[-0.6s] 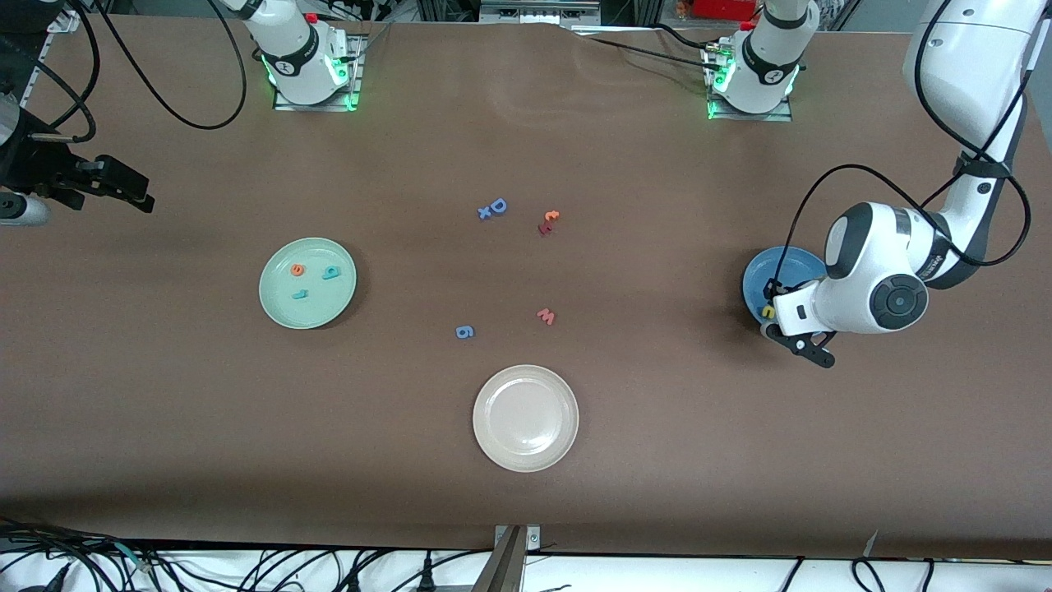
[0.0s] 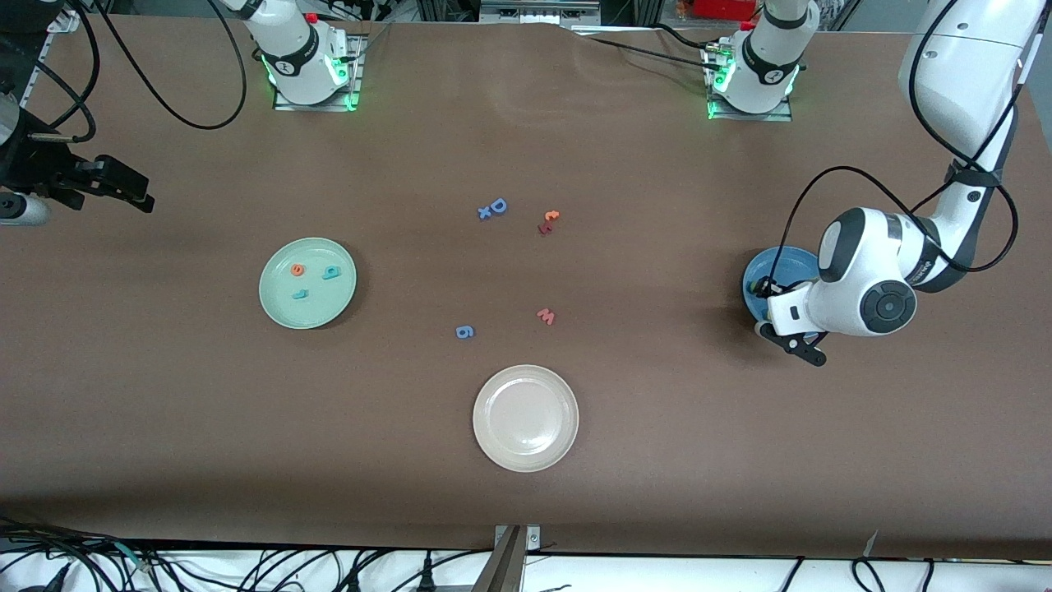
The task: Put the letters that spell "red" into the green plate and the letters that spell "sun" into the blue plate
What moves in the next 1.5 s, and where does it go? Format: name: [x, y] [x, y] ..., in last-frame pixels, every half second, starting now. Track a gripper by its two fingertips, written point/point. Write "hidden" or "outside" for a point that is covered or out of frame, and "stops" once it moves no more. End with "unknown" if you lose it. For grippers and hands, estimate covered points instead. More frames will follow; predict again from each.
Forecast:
robot's left gripper: [760, 292]/[786, 307] [764, 296]/[793, 309] [811, 276]/[866, 293] [845, 275]/[909, 288]

